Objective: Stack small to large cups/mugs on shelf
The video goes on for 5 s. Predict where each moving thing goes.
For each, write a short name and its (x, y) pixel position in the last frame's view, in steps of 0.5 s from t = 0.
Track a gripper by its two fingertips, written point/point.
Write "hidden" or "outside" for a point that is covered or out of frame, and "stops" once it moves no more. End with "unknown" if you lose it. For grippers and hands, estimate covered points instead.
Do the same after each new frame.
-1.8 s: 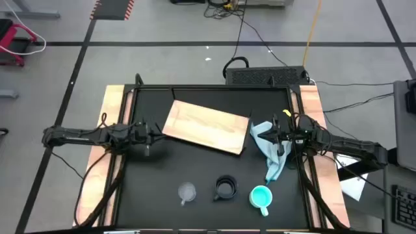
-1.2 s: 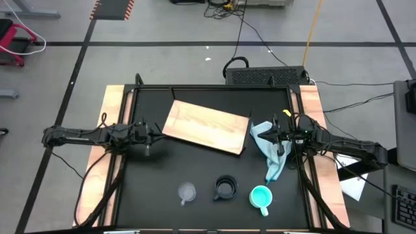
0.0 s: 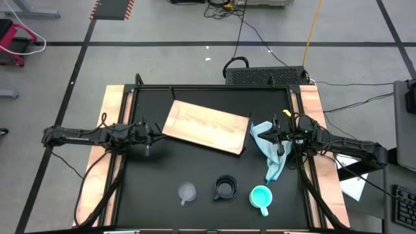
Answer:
left gripper: (166, 136)/(166, 135) (166, 136)/(166, 135) (166, 136)/(166, 135) (166, 136)/(166, 135) (166, 136)/(166, 135) (164, 140)/(164, 139) (165, 147)/(165, 146) (171, 160)/(172, 158) (181, 178)/(182, 177) (186, 188)/(187, 186) (186, 191)/(192, 185)

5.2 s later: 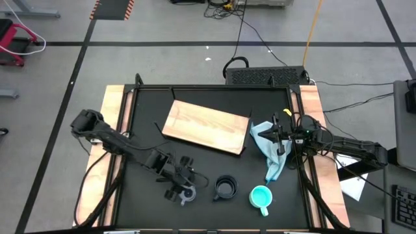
small clear cup: (187, 193) (187, 193) (187, 193) (187, 193) (186, 193) (185, 191) (184, 190) (180, 183) (174, 175) (170, 167) (169, 164)
left gripper: (185, 193)/(194, 183) (184, 193)/(191, 184) (183, 193)/(188, 184) (183, 191)/(186, 185) (182, 189)/(185, 185) (182, 188)/(184, 184) (181, 187)/(184, 183) (178, 180)/(181, 177) (172, 172)/(175, 168) (167, 164)/(170, 160) (167, 161)/(169, 157)

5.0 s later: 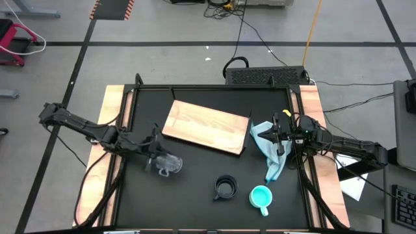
small clear cup: (169, 164) (177, 144) (184, 128) (185, 124) (184, 125) stops
left gripper: (167, 161)/(169, 157) (177, 140)/(178, 136) (185, 124)/(185, 120) (185, 120)/(185, 116) (183, 122)/(183, 118) (181, 123)/(181, 119) stops

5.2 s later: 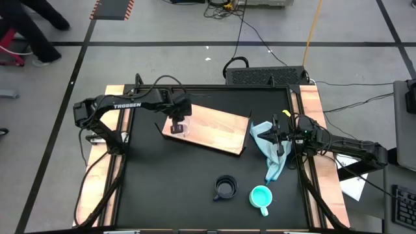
left gripper: (179, 123)/(179, 118) (179, 124)/(179, 115) (182, 122)/(182, 112) (186, 119)/(186, 109) (183, 124)/(183, 113) (172, 137)/(174, 129) (174, 159)/(174, 156) (172, 159)/(172, 156) stops
right gripper: (257, 136)/(257, 135) (257, 136)/(257, 135) (257, 136)/(257, 135) (257, 136)/(257, 135) (257, 136)/(257, 135) (257, 136)/(257, 135) (257, 136)/(257, 135) (257, 140)/(257, 138) (257, 144)/(257, 142) (246, 158)/(245, 156) (241, 176)/(239, 173)

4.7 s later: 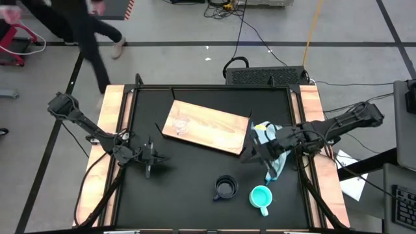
dark blue mug: (226, 187) (226, 187) (226, 187) (226, 187) (226, 187) (225, 187) (225, 187) (226, 185) (228, 183) (229, 181) (230, 175)
right gripper: (241, 163)/(240, 161) (240, 184)/(239, 181) (235, 194)/(229, 186) (234, 196)/(228, 187) (234, 197)/(228, 187) (232, 196)/(228, 189) (231, 195)/(228, 190) (231, 193)/(228, 189) (233, 190)/(230, 186) (234, 188)/(232, 183) (236, 182)/(234, 177)

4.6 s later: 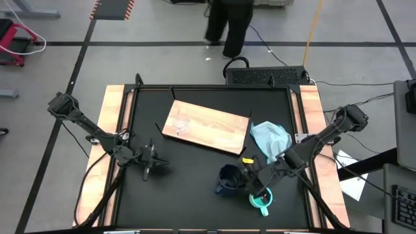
dark blue mug: (229, 180) (230, 174) (230, 168) (224, 148) (216, 131) (212, 124) (209, 125) (207, 127) stops
right gripper: (235, 187)/(232, 182) (237, 181)/(234, 176) (239, 175)/(236, 170) (234, 155)/(231, 150) (224, 136)/(221, 131) (218, 130)/(216, 125) (216, 131)/(213, 126) (213, 132)/(211, 127) (213, 133)/(211, 128) (214, 133)/(211, 129) (215, 135)/(211, 128)

